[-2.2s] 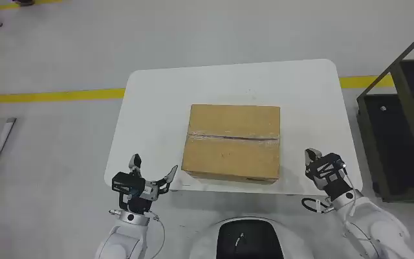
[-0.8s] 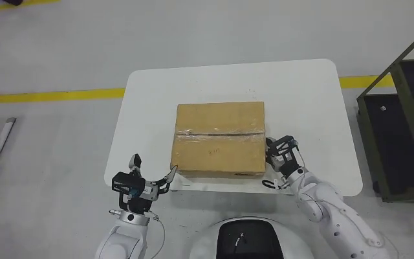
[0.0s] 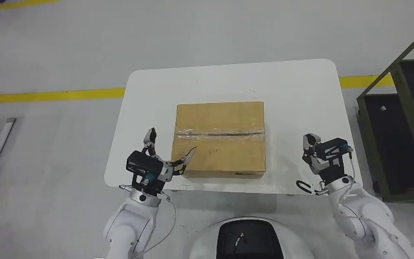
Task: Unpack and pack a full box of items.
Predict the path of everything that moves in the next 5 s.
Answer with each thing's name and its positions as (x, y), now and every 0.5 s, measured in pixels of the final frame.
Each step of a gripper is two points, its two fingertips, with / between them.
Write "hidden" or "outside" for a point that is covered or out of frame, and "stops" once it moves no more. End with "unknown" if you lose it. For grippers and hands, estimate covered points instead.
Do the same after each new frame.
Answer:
clear packing tape strip: (219, 135) (219, 135) (219, 135) (219, 135) (219, 135) (219, 135) (219, 135) (219, 135) (219, 135) (216, 135) (209, 135)
robot's left gripper: (150, 128)/(198, 149) (188, 118)/(235, 151) (186, 121)/(233, 151) (218, 117)/(255, 152) (222, 115)/(259, 151) (233, 120)/(266, 157) (249, 120)/(269, 149) (247, 121)/(268, 151) (251, 125)/(263, 142) (254, 131)/(254, 132) (242, 124)/(243, 124)
robot's right gripper: (304, 135)/(304, 135) (310, 139)/(310, 139) (306, 142)/(306, 142) (309, 142)/(309, 142) stops

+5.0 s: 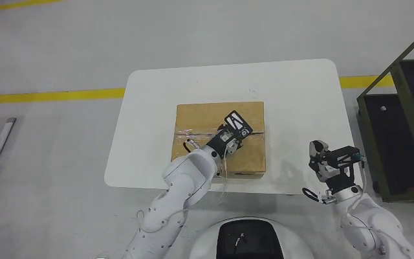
clear packing tape strip: (209, 135) (188, 132) (161, 128) (143, 128) (137, 129) (139, 131) (158, 136) stops
robot's left gripper: (242, 124)/(243, 124) (197, 111)/(197, 111) (148, 109)/(148, 109) (112, 115)/(112, 115) (94, 115)/(95, 115) (62, 112)/(99, 122) (108, 101)/(151, 123) (206, 107)/(237, 143) (213, 108)/(237, 144) (210, 103)/(231, 139) (216, 110)/(228, 133)
robot's right gripper: (310, 142)/(311, 142) (298, 133)/(299, 133) (265, 137)/(266, 137) (259, 139)/(260, 138) (261, 137)/(261, 137) (263, 136)/(264, 136) (275, 131)/(275, 131) (294, 136)/(295, 136) (301, 137)/(302, 137) (299, 137)/(299, 137) (297, 138)/(297, 138)

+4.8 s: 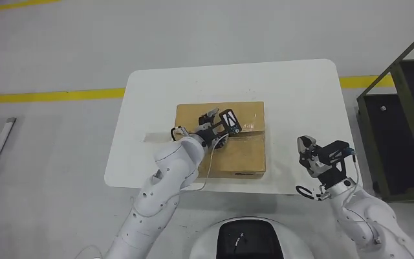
robot's left gripper: (211, 106)/(229, 139) (225, 121)/(227, 124) (223, 103)/(234, 125) (211, 63)/(228, 102) (212, 65)/(225, 102) (210, 64)/(227, 101) (191, 88)/(222, 121) (174, 100)/(212, 130) stops
robot's right gripper: (297, 138)/(298, 137) (297, 139)/(297, 138) (297, 139)/(297, 139) (300, 140)/(300, 140) (301, 141)/(301, 141) (303, 141)/(303, 141) (306, 139)/(306, 139) (309, 143)/(309, 143) (305, 131)/(305, 131) (286, 132)/(287, 132) (286, 132)/(286, 132)

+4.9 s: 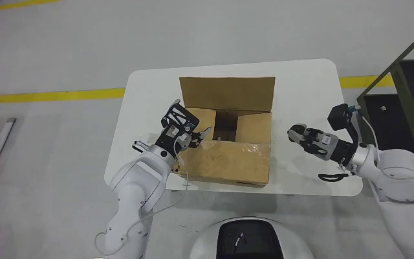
cardboard box: (224, 136) (224, 136) (224, 136) (225, 137) (223, 135) (221, 129) (224, 127) (226, 129) (227, 131) stops
robot's left gripper: (174, 100)/(212, 130) (163, 101)/(204, 129) (123, 114)/(168, 135) (120, 114)/(165, 135) (120, 114)/(165, 135) (121, 110)/(166, 132) (152, 116)/(185, 148) (162, 118)/(191, 156) (158, 118)/(188, 157) (156, 116)/(188, 153) (154, 112)/(188, 148)
robot's right gripper: (286, 132)/(287, 132) (273, 137)/(274, 136) (263, 146)/(268, 136) (256, 155)/(259, 145) (254, 167)/(255, 160) (256, 145)/(256, 144) (255, 155)/(259, 140) (274, 138)/(282, 108) (242, 160)/(242, 160) (240, 176)/(240, 176) (283, 120)/(283, 120)

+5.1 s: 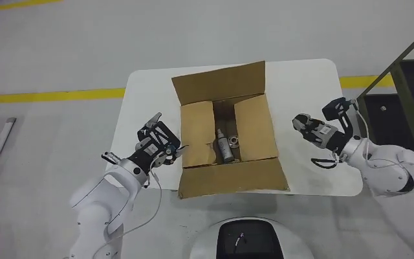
cardboard box: (227, 133) (219, 136) (218, 138) (216, 141) (216, 141) (221, 141) (226, 142) (232, 142) (230, 141) stops
white spray bottle: (224, 146) (219, 148) (216, 149) (214, 151) (213, 151) (218, 151) (224, 150) (230, 150) stops
small tape roll: (234, 141) (229, 144) (227, 146) (224, 149) (224, 149) (228, 149) (234, 149) (240, 148) stops
robot's left gripper: (154, 112)/(188, 148) (155, 112)/(188, 148) (172, 113)/(203, 148) (181, 118)/(208, 152) (184, 123)/(210, 155) (184, 129)/(198, 143) (190, 126)/(191, 127) (185, 121)/(186, 121) (142, 112)/(182, 129) (134, 116)/(173, 137) (135, 119)/(172, 139)
robot's right gripper: (292, 120)/(292, 120) (264, 149)/(264, 149) (274, 137)/(274, 136) (282, 136)/(282, 136) (282, 135)/(282, 135) (278, 134)/(278, 134) (278, 132)/(279, 132) (277, 132)/(277, 132) (274, 135)/(274, 135) (273, 137)/(273, 137) (287, 127)/(288, 127)

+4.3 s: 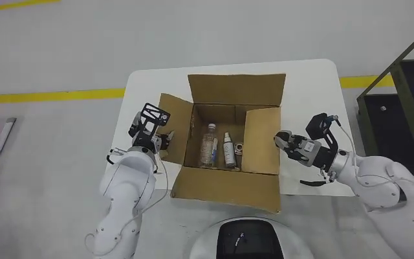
cardboard box: (229, 141) (229, 141) (229, 141) (229, 141) (223, 141) (217, 141) (217, 141) (217, 141) (217, 141) (220, 142) (223, 141)
white spray bottle: (229, 150) (229, 150) (229, 150) (229, 150) (223, 151) (218, 151) (218, 151) (218, 151) (218, 151) (221, 152) hidden
clear plastic bottle: (210, 147) (210, 147) (210, 147) (210, 147) hidden hidden hidden (200, 148) (200, 148) (202, 150) (205, 150)
robot's left gripper: (134, 115)/(174, 134) (135, 119)/(173, 140) (129, 115)/(168, 136) (121, 106)/(163, 130) (151, 99)/(192, 128) (212, 117)/(248, 145) (215, 126)/(250, 146) (215, 137)/(247, 143) (223, 146)/(251, 143) (236, 147)/(262, 143) (255, 137)/(281, 139)
robot's right gripper: (273, 138)/(273, 138) (276, 133)/(276, 133) (296, 132)/(296, 132) (278, 136)/(278, 136) (264, 136)/(264, 136) (283, 137)/(283, 137) (290, 142)/(290, 142) (284, 145)/(284, 145) (276, 153)/(276, 153) (272, 151)/(273, 151) (299, 134)/(318, 129)

